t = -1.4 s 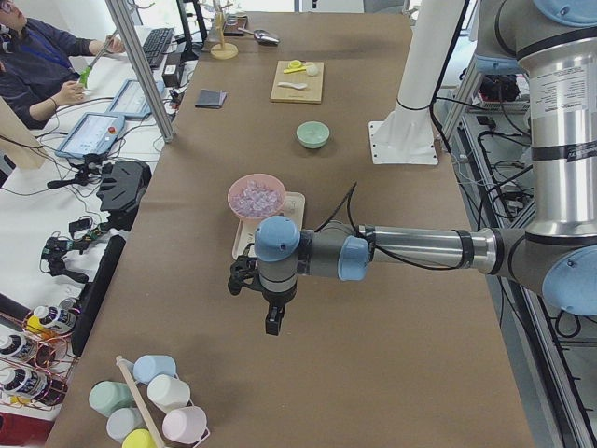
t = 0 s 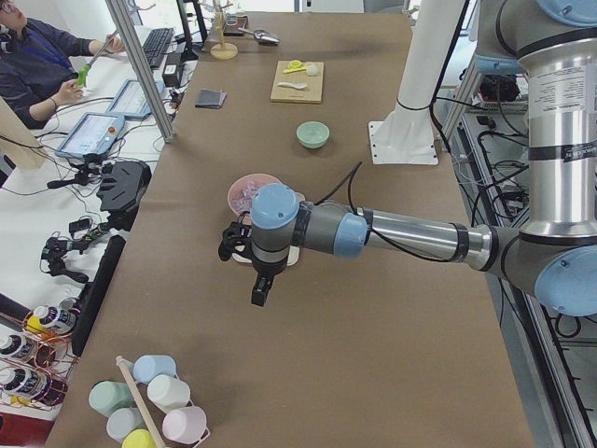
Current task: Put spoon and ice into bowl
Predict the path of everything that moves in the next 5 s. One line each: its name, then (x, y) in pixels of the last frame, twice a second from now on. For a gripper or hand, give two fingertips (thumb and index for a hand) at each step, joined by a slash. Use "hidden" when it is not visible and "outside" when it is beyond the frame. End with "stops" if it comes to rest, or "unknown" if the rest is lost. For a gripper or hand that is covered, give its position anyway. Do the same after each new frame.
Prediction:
robot's left gripper: (259, 299)/(271, 268) (229, 277)/(248, 249) (218, 246)/(240, 223) (229, 209)/(250, 190) (234, 194)/(257, 183) (243, 197)/(267, 191) (248, 206)/(271, 201) (249, 213)/(271, 207) (253, 214)/(274, 209) (254, 217)/(275, 211) (255, 219)/(274, 214)
robot's right gripper: (309, 7)/outside (299, 3)/outside (288, 10)/(280, 2) (285, 33)/(279, 24) (287, 50)/(281, 40) stops

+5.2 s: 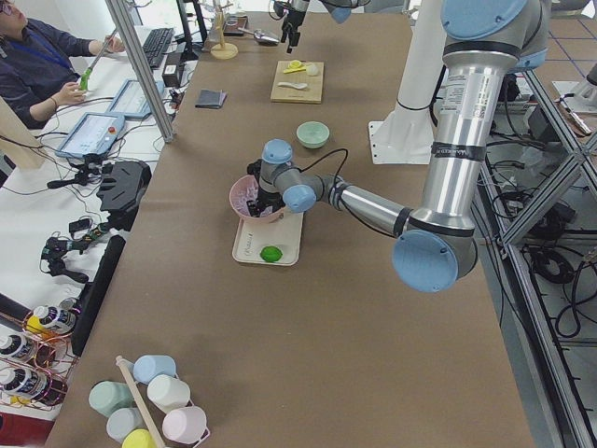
clear ice cube: (257, 214) (256, 213) (255, 208) (254, 188) hidden hidden (307, 136) (315, 142) stops
robot's left gripper: (256, 219)/(273, 214) (259, 218)/(271, 214) (258, 212)/(270, 208) (256, 187)/(267, 180) (276, 158)/(282, 147) (296, 134)/(299, 123) (309, 135)/(312, 125) (312, 137)/(315, 127) (312, 137)/(315, 125) (307, 124)/(313, 104) (278, 135)/(285, 113)

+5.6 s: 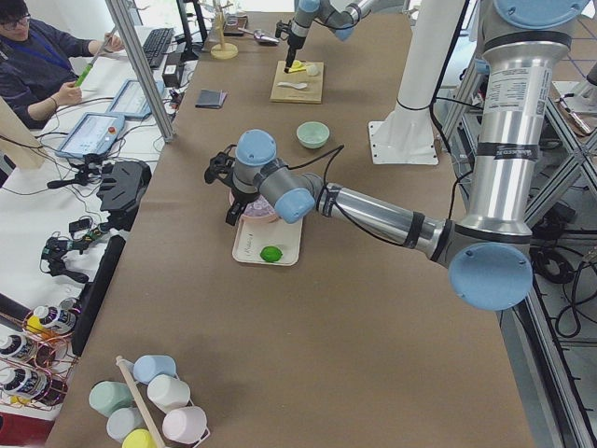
white spoon: (293, 86) (293, 86) (293, 86) (293, 86) (292, 86) (291, 86) (297, 98) (305, 113) (310, 124) (310, 130) (310, 131)
green-handled reacher tool: (100, 51) (98, 50) (97, 49) (97, 49) (98, 47) (100, 44) (103, 42) (106, 40) (109, 39) stops
hand on the left: (76, 83)/(81, 89) (74, 83)/(80, 89) (74, 82)/(79, 88) (74, 81)/(80, 87) (74, 79)/(80, 85) (74, 74)/(79, 83) (75, 70)/(81, 78) (77, 66)/(82, 73) (76, 61)/(83, 67) (73, 55)/(82, 58) (73, 54)/(82, 57)
robot's left gripper: (234, 219)/(249, 196) (219, 272)/(240, 246) (219, 278)/(240, 251) (219, 278)/(241, 251) (219, 279)/(240, 252) (222, 291)/(242, 263) (224, 297)/(243, 267) (226, 299)/(245, 270) (227, 302)/(245, 272) (227, 303)/(245, 273) (233, 316)/(249, 284)
robot's right gripper: (286, 72)/(288, 63) (286, 82)/(289, 72) (286, 87)/(289, 79) (287, 87)/(288, 84) (285, 88)/(286, 86) (284, 87)/(285, 85) (294, 99)/(296, 98) (304, 116)/(306, 115) (304, 123)/(307, 121) (298, 123)/(307, 116) (284, 109)/(294, 97)

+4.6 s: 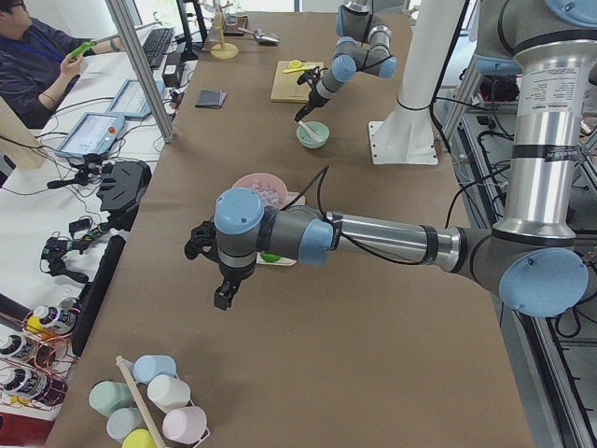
green-handled reacher tool: (112, 38) (113, 38) (114, 38) (112, 38) (108, 38) (93, 39) (76, 41) (61, 46) stops
hand on the left: (72, 53)/(82, 56) (73, 54)/(82, 57) (74, 55)/(82, 58) (76, 61)/(83, 64) (77, 69)/(84, 73) (75, 77)/(82, 80) (73, 84)/(80, 85) (71, 86)/(79, 86) (69, 90)/(76, 90) (67, 93)/(74, 94) (66, 94)/(74, 96)
hand on the right: (118, 39)/(123, 35) (118, 40)/(123, 36) (118, 40)/(123, 36) (116, 39)/(121, 35) (113, 37)/(119, 33) (96, 30)/(99, 26) (77, 25)/(75, 18) (60, 25)/(53, 19) (59, 33)/(53, 30) (58, 41)/(52, 42) (60, 47)/(54, 49)
robot's left gripper: (227, 304)/(245, 273) (241, 324)/(254, 291) (263, 334)/(265, 300) (271, 336)/(271, 301) (273, 338)/(273, 303) (273, 337)/(273, 302) (269, 329)/(271, 294) stops
robot's right gripper: (295, 121)/(306, 112) (280, 102)/(290, 90) (272, 74)/(276, 61) (274, 39)/(271, 27) (292, 14)/(288, 4) (310, 10)/(307, 2) stops

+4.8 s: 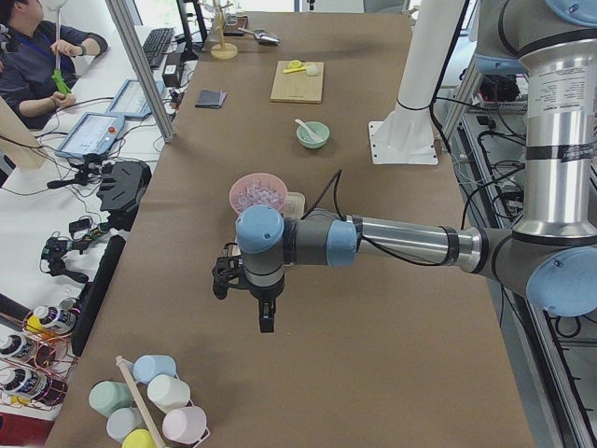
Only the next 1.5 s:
hand on the right: (58, 46)/(52, 49) (62, 49)/(56, 50) (66, 52)/(59, 52) (68, 54)/(62, 53)

